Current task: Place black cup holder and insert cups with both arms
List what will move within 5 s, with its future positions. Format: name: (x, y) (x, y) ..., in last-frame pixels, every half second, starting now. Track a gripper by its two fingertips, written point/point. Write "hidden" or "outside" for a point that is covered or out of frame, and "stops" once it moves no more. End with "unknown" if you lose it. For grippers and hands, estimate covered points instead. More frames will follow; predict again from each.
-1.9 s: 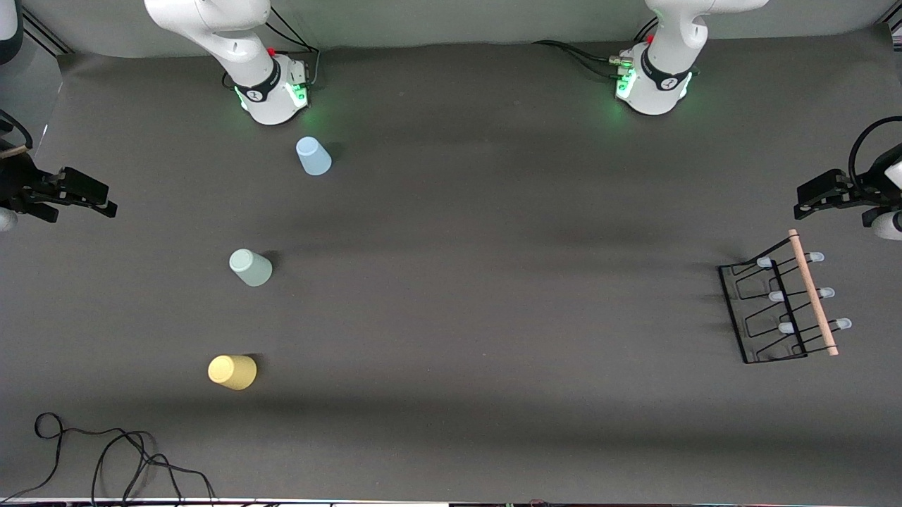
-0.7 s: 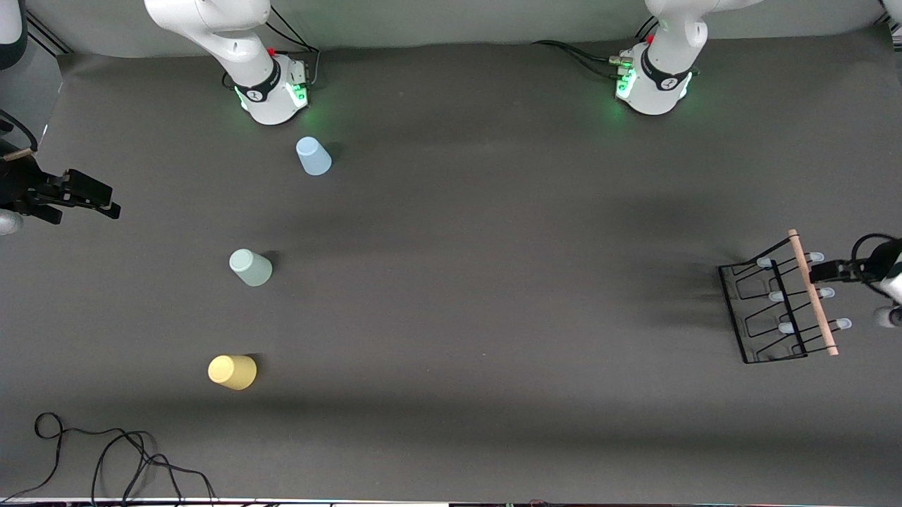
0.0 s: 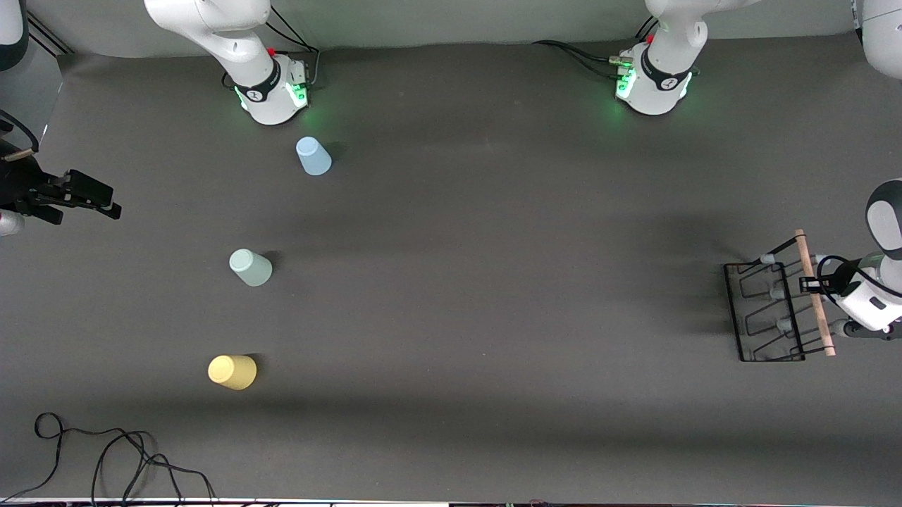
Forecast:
black wire cup holder with wooden handle: (779, 301) (773, 310) (635, 295) (498, 269) (436, 257) (424, 260) stops
pale green cup: (251, 268) (251, 268) (251, 268) (251, 268) (251, 268) (251, 268) (251, 268) (251, 268) (246, 268) (205, 252) (249, 235)
robot's left gripper: (804, 288)/(813, 288) (795, 295)/(804, 295) (674, 295)/(683, 295) (495, 249)/(503, 249) (423, 224)/(430, 225) (412, 235)/(420, 236) (393, 247)/(426, 251) (503, 273)/(554, 273) (680, 282)/(736, 276) (754, 237)/(814, 232) (784, 213)/(845, 208)
robot's right gripper: (64, 219)/(117, 214) (64, 219)/(117, 214) (64, 219)/(117, 214) (67, 220)/(120, 216) (125, 197)/(174, 194) (135, 202)/(182, 197) (194, 249)/(233, 245) (221, 265)/(257, 261) (232, 263)/(257, 260) (191, 247)/(220, 243) (150, 207)/(184, 210)

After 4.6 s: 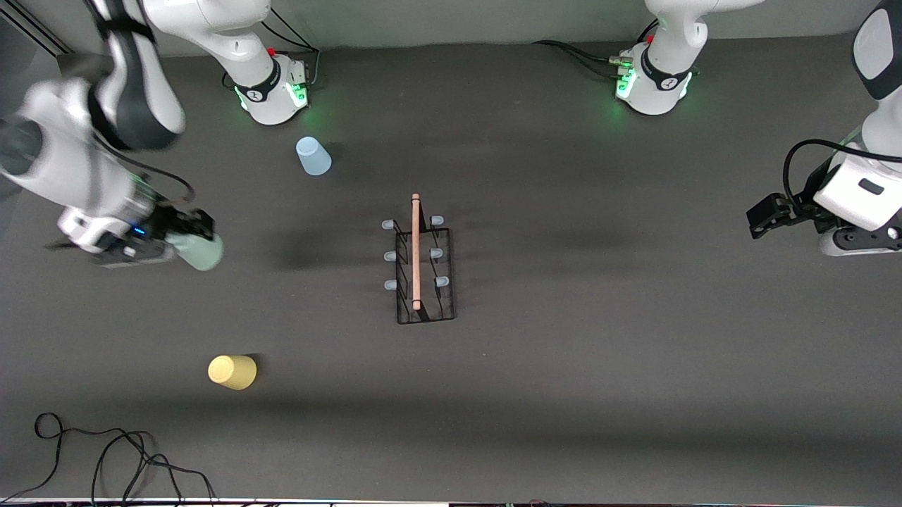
pale green cup: (197, 249) (259, 232) (321, 215) (373, 223) (383, 228) (386, 230) stops
robot's left gripper: (755, 233)/(816, 228) (791, 211)/(851, 206) (776, 211)/(834, 208) (774, 213)/(832, 211) stops
robot's right gripper: (177, 239)/(208, 235) (165, 204)/(198, 209) (303, 191)/(329, 210) (371, 203)/(394, 223) (377, 209)/(398, 227) (377, 213)/(401, 234) (354, 200)/(387, 228) (205, 259)/(250, 272) (133, 326)/(180, 326) (182, 368)/(223, 367) (201, 372)/(239, 371)

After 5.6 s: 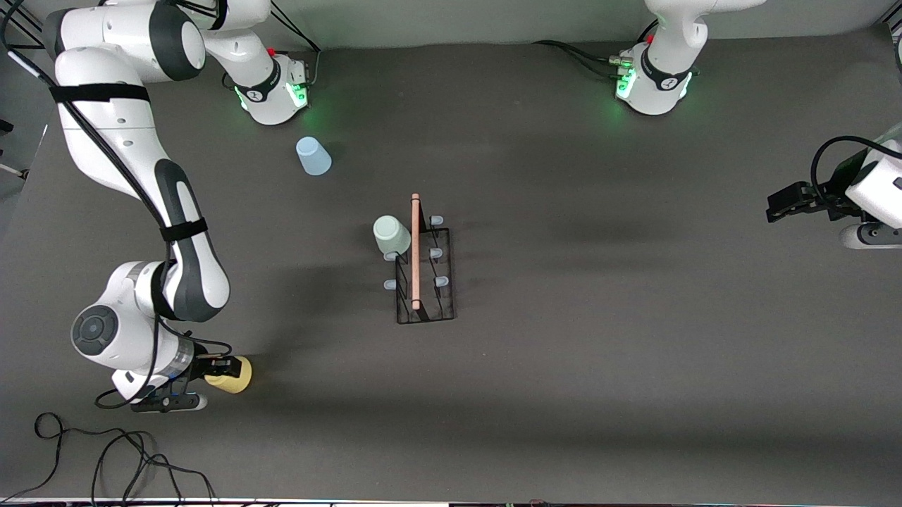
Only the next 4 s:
yellow cup: (228, 373) (243, 315) (259, 259) (366, 248) (386, 282) (390, 287) stops
robot's right gripper: (208, 375)/(235, 373) (157, 323)/(191, 320) (235, 252)/(267, 264) (350, 238)/(377, 255) (370, 271)/(393, 288) (380, 278)/(403, 296) (360, 252)/(396, 279) (299, 216)/(346, 236) (173, 210)/(226, 217)

